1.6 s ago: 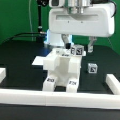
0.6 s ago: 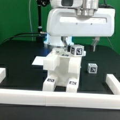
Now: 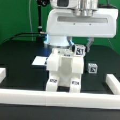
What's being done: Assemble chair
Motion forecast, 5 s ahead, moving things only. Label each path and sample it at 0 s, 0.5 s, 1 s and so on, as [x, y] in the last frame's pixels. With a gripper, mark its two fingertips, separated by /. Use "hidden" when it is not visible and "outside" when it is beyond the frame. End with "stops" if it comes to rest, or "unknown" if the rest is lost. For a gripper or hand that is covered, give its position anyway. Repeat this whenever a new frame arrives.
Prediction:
white chair assembly: [65, 69] [66, 69] [66, 69] [67, 69] [67, 69] [67, 69] [67, 69] [68, 70] [68, 70] [69, 70] [69, 70]
white cube nut with tags: [80, 51] [79, 51] [79, 51] [79, 51] [80, 51] [80, 51] [80, 51] [81, 51] [81, 51] [82, 51] [83, 52]
gripper: [75, 51]/[84, 51] [74, 51]/[83, 52] [76, 51]/[83, 53] [77, 51]/[83, 53] [71, 51]/[90, 53] [69, 52]/[90, 52] [73, 51]/[90, 52] [77, 51]/[86, 52] [77, 51]/[86, 52] [79, 51]/[84, 52] [78, 51]/[86, 53]

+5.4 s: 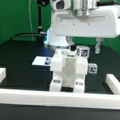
white chair assembly: [69, 70] [69, 70] [69, 70] [72, 70] [72, 70] [70, 70] [69, 70] stops
gripper: [74, 51]/[94, 52] [73, 51]/[95, 52] [77, 53]/[92, 53] [81, 52]/[90, 53] [81, 53]/[88, 54] [81, 53]/[86, 54] [81, 53]/[84, 55] [75, 51]/[93, 54] [72, 52]/[94, 53] [76, 53]/[87, 53] [77, 52]/[87, 53]

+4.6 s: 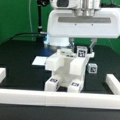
white chair assembly: [68, 70] [69, 69] [70, 69] stops
gripper: [76, 53]/[87, 53] [77, 52]/[86, 53] [76, 52]/[86, 53] [74, 46]/[94, 48] [76, 41]/[97, 41] [84, 35]/[104, 35] [84, 35]/[105, 35] [88, 33]/[107, 34] [87, 34]/[106, 36] [86, 50]/[103, 52] [87, 59]/[103, 62]

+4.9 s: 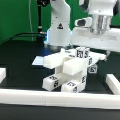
white cube nut with tags: [93, 68] [92, 69] [91, 69] [91, 69] [91, 68] [93, 67] [92, 36] [90, 28] [77, 30] [76, 31] [67, 35]
gripper: [87, 58]/[103, 61] [85, 61]/[102, 64] [85, 63]/[101, 67] [89, 64]/[96, 66] [89, 64]/[96, 66] [93, 60]/[99, 62] [92, 31]/[99, 31] [86, 24]/[94, 24] [71, 26]/[80, 26] [70, 26]/[79, 26] [61, 32]/[70, 33]

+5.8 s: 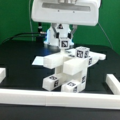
white cube nut with tags: [82, 53] [82, 53] [81, 53] [81, 53] [81, 53] [81, 53] [81, 53] [80, 53] stops
white cube nut with tags: [64, 43] [64, 45] [63, 47] [63, 47] [63, 47] [63, 47] [63, 47] [61, 47] [61, 47] stops
gripper: [59, 38]/[67, 39] [58, 40]/[67, 41] [58, 41]/[67, 42] [53, 41]/[72, 42] [52, 41]/[72, 42] [50, 39]/[71, 39] [51, 45]/[71, 46] [56, 46]/[65, 46] [56, 46]/[65, 46] [56, 46]/[64, 47] [58, 46]/[63, 47]

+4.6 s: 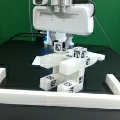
gripper: [57, 46]/[64, 47] [58, 46]/[63, 47] [59, 46]/[61, 48] [53, 45]/[67, 47] [48, 46]/[67, 48] [50, 47]/[70, 47] [56, 47]/[65, 47] [57, 47]/[63, 48] [60, 46]/[62, 48] [60, 46]/[66, 49] [51, 47]/[69, 49]

